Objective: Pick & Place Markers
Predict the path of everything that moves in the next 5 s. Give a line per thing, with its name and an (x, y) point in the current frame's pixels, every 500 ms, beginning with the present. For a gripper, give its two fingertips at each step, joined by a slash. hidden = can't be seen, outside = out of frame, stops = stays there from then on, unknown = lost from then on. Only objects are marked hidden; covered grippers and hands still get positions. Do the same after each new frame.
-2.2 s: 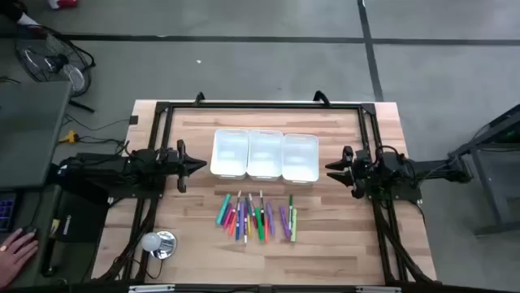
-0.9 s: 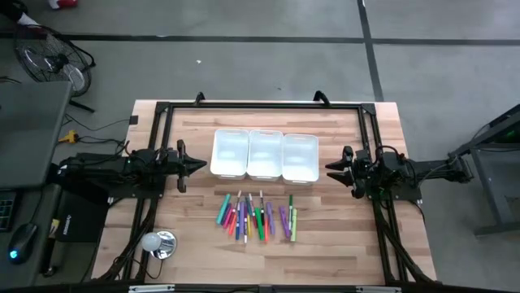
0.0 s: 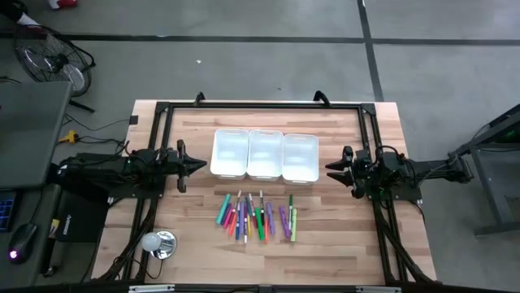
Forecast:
robot's right gripper: (327, 173)/(326, 168) (327, 173)/(326, 168) (327, 173)/(326, 168) (327, 173)/(326, 168) (327, 173)/(326, 169) (322, 168)/(324, 165) (307, 173)/(311, 172) (306, 191)/(310, 191) (303, 207)/(308, 205) (297, 210)/(304, 208) (292, 223)/(299, 222)

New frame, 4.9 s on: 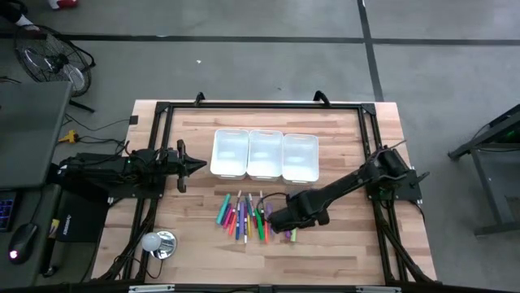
light green highlighter: (294, 225) (294, 225) (294, 225) (297, 225) (297, 225) (296, 225) (296, 225) (296, 225) (295, 220) (293, 193) (300, 163)
robot's right gripper: (293, 224)/(300, 223) (291, 224)/(298, 223) (293, 224)/(300, 223) (296, 224)/(303, 223) (294, 225)/(301, 225) (292, 228)/(299, 227) (294, 229)/(297, 229) (295, 228)/(297, 228) (297, 221)/(299, 220) (287, 195)/(289, 195) (299, 159)/(302, 159)

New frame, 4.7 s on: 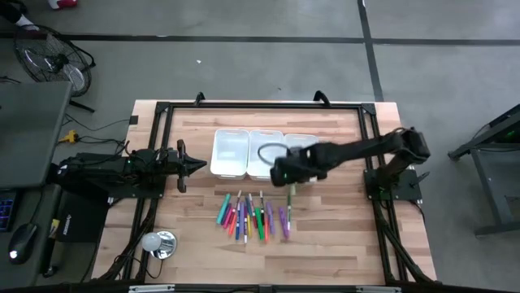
light green highlighter: (292, 177) (305, 153) (301, 161) stops
robot's right gripper: (290, 177)/(292, 176) (302, 157)/(305, 156) (299, 164)/(301, 164) (300, 163)/(302, 162) (299, 162)/(303, 162) (292, 157)/(301, 156) (288, 171)/(298, 169) (277, 199)/(287, 197) (274, 206)/(284, 202) (276, 216)/(287, 213) (277, 219)/(287, 216)

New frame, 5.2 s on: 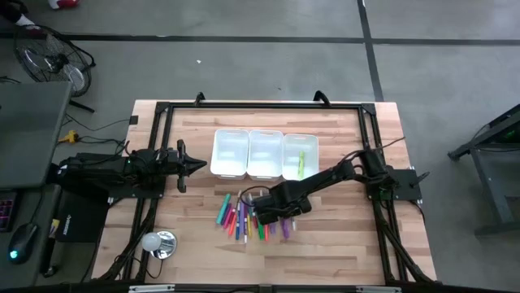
purple highlighter: (284, 222) (284, 222) (286, 222) (286, 222) (279, 224) (282, 207) (291, 177) (302, 163) (304, 160) (298, 160) (297, 162)
robot's right gripper: (277, 220)/(287, 217) (281, 222)/(287, 220) (283, 223)/(285, 222) (283, 222)/(285, 222) (276, 223)/(278, 222) (280, 198)/(283, 198) (292, 168)/(295, 167) (310, 158)/(312, 157) (296, 155)/(299, 154) (295, 158)/(297, 158) (294, 159)/(298, 159)

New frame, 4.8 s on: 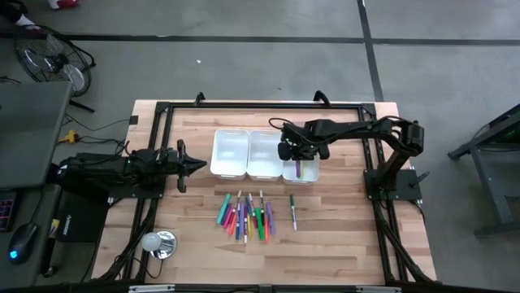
robot's right gripper: (295, 159)/(297, 159) (293, 159)/(299, 159) (290, 159)/(297, 159) (293, 173)/(299, 172) (294, 197)/(301, 196) (289, 213)/(297, 212) stops

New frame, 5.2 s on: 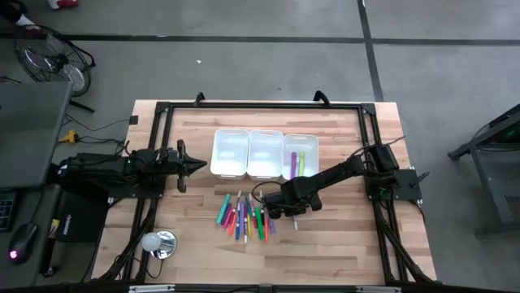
white pen with green cap: (294, 212) (294, 212) (286, 213) (270, 198) (270, 181) (272, 164) (275, 158) (278, 163) stops
robot's right gripper: (293, 214)/(293, 214) (291, 214)/(291, 214) (283, 216)/(284, 216) (267, 198)/(267, 198) (266, 158)/(267, 158) (270, 159)/(271, 159) (272, 156)/(275, 156) (268, 157)/(273, 157) (269, 172)/(273, 170) (272, 196)/(277, 194) (266, 206)/(271, 205)

